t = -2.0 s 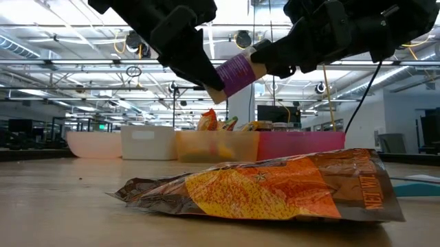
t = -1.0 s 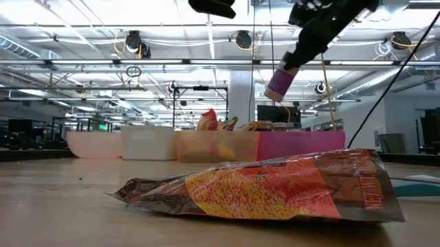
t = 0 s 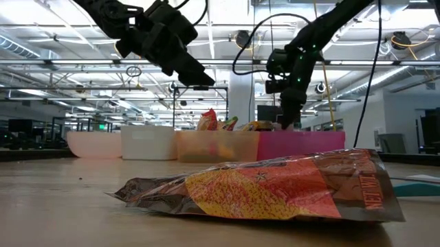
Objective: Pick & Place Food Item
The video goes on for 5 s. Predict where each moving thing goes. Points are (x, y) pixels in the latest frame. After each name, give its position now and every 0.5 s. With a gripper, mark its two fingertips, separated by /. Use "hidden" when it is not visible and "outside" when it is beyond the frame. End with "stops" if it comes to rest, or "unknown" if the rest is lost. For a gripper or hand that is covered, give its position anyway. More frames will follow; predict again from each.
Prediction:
robot's left gripper: (214, 83)/(203, 71) (216, 80)/(205, 69) (216, 80)/(205, 68) (216, 80)/(205, 68) (217, 79)/(209, 70) (194, 8)/outside outside outside outside outside outside
robot's right gripper: (283, 128)/(283, 128) (281, 133)/(281, 133) (282, 134)/(282, 134) (285, 132)/(285, 130) (283, 83)/(284, 82) (264, 12)/(266, 21) (261, 38)/(250, 51) (304, 18)/(277, 46) (323, 79)/(292, 97) (320, 146)/(297, 147) (333, 163)/(312, 165)

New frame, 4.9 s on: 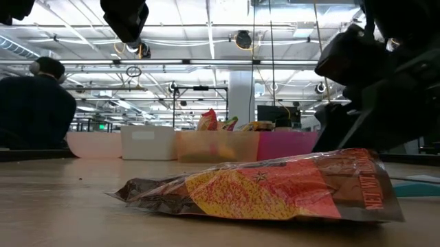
metal spoon with teal and white handle: (390, 181) (390, 181) (390, 181) (386, 174) (382, 167) (372, 157) (344, 123) (308, 54) (289, 66) (279, 74) (273, 78)
robot's left gripper: outside outside outside outside outside outside outside (224, 38)/outside (236, 56)/(241, 28) (245, 59)/(254, 41) (245, 59)/(248, 53)
robot's right gripper: (333, 162)/(310, 164) (328, 160)/(316, 163) (326, 160)/(316, 163) (314, 175)/(306, 176) (315, 176)/(311, 176) (299, 161)/(298, 161) (261, 109)/(261, 109) (251, 26)/(251, 26) (244, 45)/(244, 45) (242, 48)/(242, 48) (242, 49)/(242, 49)

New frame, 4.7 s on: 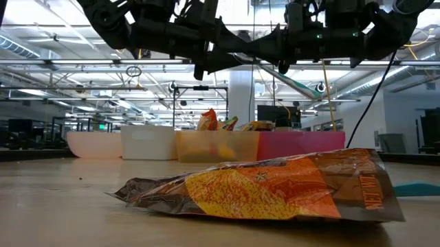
metal spoon with teal and white handle: (276, 74) (271, 80) (263, 84) (249, 80) (239, 61) (243, 42) (258, 14) (264, 8) (261, 5) (260, 8) (256, 19)
robot's left gripper: (245, 60)/(251, 47) (245, 58)/(246, 56) (244, 57)/(244, 57) (239, 65)/(239, 64) (234, 49)/(234, 48) (239, 39)/(239, 38) (248, 29)/(248, 28) (256, 17)/(256, 16) (259, 15)/(260, 11) (266, 2)/outside outside
robot's right gripper: (242, 49)/(242, 49) (242, 47)/(242, 47) (243, 37)/(243, 38) (243, 45)/(246, 44) (251, 68)/(248, 52) (247, 66)/(244, 44) (246, 28)/(249, 5) (253, 27)/(254, 4) outside outside (251, 26)/(251, 25)

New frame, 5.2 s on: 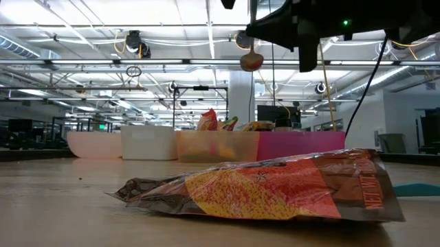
metal spoon with teal and white handle: (253, 25) (246, 29) (243, 30) (242, 34) (241, 38) (241, 38) (241, 38) (241, 37) (242, 40) (243, 43) (244, 45)
robot's left gripper: outside outside outside (251, 9)/(249, 7) (252, 15)/(252, 14) (233, 46)/(233, 47) (242, 30)/(241, 31) (251, 11)/(251, 11) (251, 13)/(251, 13) (247, 16)/(247, 18) (243, 19)/(243, 21)
robot's right gripper: (247, 31)/(247, 30) (239, 38)/(240, 38) (237, 35)/(237, 35) (236, 37)/(236, 37) (236, 41)/(236, 40) (236, 41)/(239, 39) (235, 42)/(238, 40) (235, 43)/(238, 41) (237, 44)/(237, 44) (241, 52)/(241, 51) (242, 60)/(242, 59)

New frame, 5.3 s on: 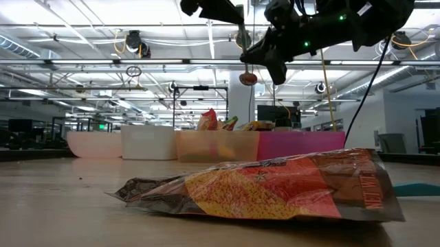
metal spoon with teal and white handle: (244, 45) (245, 49) (246, 51) (246, 51) (234, 49) (189, 66) (166, 89) (166, 101) hidden hidden hidden
robot's left gripper: (242, 18)/(242, 21) (244, 16)/(245, 20) (247, 35)/(248, 43) (245, 42)/(245, 45) (235, 41)/(235, 43) (187, 56)/(187, 57) (166, 83)/(166, 85) (170, 101)/(170, 103) (169, 112)/(169, 114) (173, 119)/(174, 121) (174, 124)/(174, 127)
robot's right gripper: (242, 60)/(242, 59) (242, 60)/(243, 59) (243, 62)/(243, 62) (243, 62)/(243, 62) (242, 63)/(244, 58) (239, 62)/(243, 51) (241, 60)/(245, 50) (243, 49)/(246, 42) (247, 43)/(248, 37) (248, 45)/(249, 39) (248, 47)/(249, 41)

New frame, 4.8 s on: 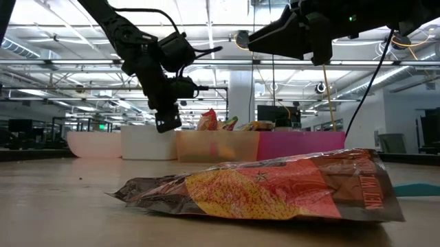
robot's left gripper: (174, 121)/(175, 123) (171, 129)/(172, 132) (171, 123)/(174, 133) (180, 96)/(185, 107) (195, 64)/(202, 70) (201, 32)/(207, 24) (180, 71)/(180, 60) (178, 60)/(174, 47) (179, 54)/(179, 40) (173, 70)/(164, 46) (142, 59)/(112, 7)
robot's right gripper: (248, 47)/(249, 41) (248, 47)/(249, 41) (248, 47)/(249, 41) (249, 49)/(249, 43) (249, 51)/(250, 44) (248, 56)/(250, 50) (245, 72)/(249, 67) stops

